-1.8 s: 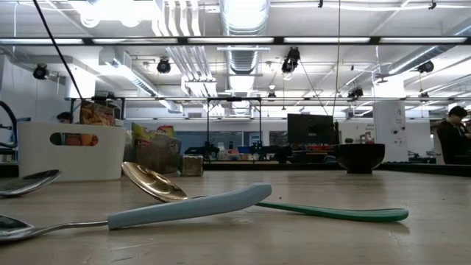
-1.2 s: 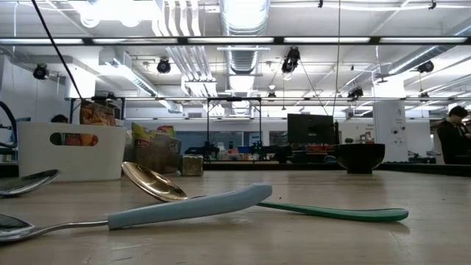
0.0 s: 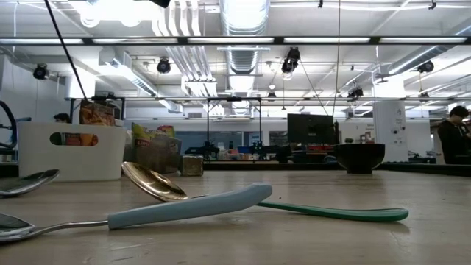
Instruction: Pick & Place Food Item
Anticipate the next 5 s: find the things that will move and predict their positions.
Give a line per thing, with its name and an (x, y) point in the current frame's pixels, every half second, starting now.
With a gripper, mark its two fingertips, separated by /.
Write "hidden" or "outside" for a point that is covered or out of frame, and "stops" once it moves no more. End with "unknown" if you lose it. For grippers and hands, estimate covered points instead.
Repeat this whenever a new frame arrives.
small clear spice jar: hidden hidden hidden (75, 52) (61, 108) (63, 133) hidden hidden hidden hidden hidden
robot's left gripper: outside outside (146, 19)/(156, 3) (74, 51)/(84, 46) (53, 111)/(66, 108) (58, 141)/(72, 138) (53, 151)/(67, 150) (52, 151)/(67, 150) (46, 142)/(78, 138) (80, 103)/(104, 89) (89, 78)/(100, 53)
robot's right gripper: outside outside outside outside outside outside outside outside outside (208, 46)/(233, 62) (186, 105)/(211, 114)

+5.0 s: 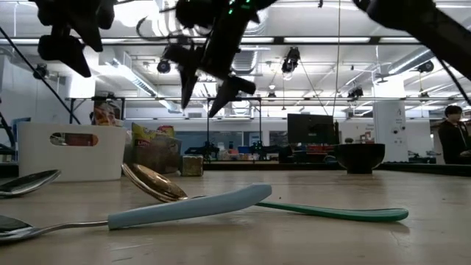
green-lidded herb jar: (191, 166) (191, 166) (191, 166) (196, 165) (200, 165) (204, 162) (205, 140) (203, 49) hidden hidden hidden
robot's left gripper: (89, 78)/(100, 53) (91, 74)/(98, 47) (91, 73)/(97, 46) (94, 71)/(100, 42) (89, 69)/(95, 38) (89, 69)/(95, 38) (90, 69)/(94, 38) (130, 21)/outside (177, 5)/outside outside outside
robot's right gripper: (186, 105)/(211, 114) (182, 139)/(207, 145) (186, 146)/(211, 152) (182, 154)/(209, 161) (192, 163)/(211, 167) (202, 166)/(218, 169) (207, 141)/(223, 145) (211, 47)/(222, 60) outside/(237, 1) outside outside

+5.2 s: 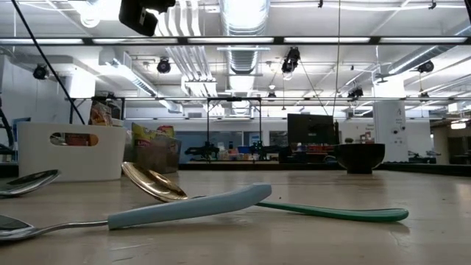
green-lidded herb jar: hidden hidden (101, 33) (60, 71) (58, 106) (55, 129) (55, 138) stops
robot's left gripper: outside outside (86, 27)/(95, 10) (58, 65)/(58, 58) (61, 97)/(58, 92) (58, 121)/(54, 117) (56, 129)/(51, 126) (54, 129)/(49, 123) (55, 111)/(53, 99) (73, 80)/(72, 59) (75, 74)/(74, 51)
robot's right gripper: outside outside outside/(240, 0) outside/(243, 2) outside/(244, 7) outside/(245, 8) outside/(252, 30) outside/(251, 33) (249, 24)/(270, 54) (235, 70)/(256, 93) (204, 119)/(228, 139)

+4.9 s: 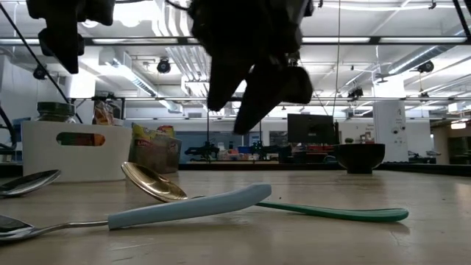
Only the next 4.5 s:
gold spoon with green handle: (263, 200) (263, 200) (263, 200) (265, 197) (259, 138) hidden hidden hidden hidden hidden
robot's left gripper: (75, 74)/(75, 51) (74, 74)/(74, 51) (74, 74)/(74, 51) (71, 73)/(70, 49) (74, 71)/(76, 45) (124, 32)/outside outside outside outside outside
robot's right gripper: (217, 108)/(239, 130) (202, 185)/(225, 188) (213, 213)/(234, 208) (232, 216)/(233, 216) (219, 138)/(219, 138) (231, 22)/(231, 22) outside outside outside outside

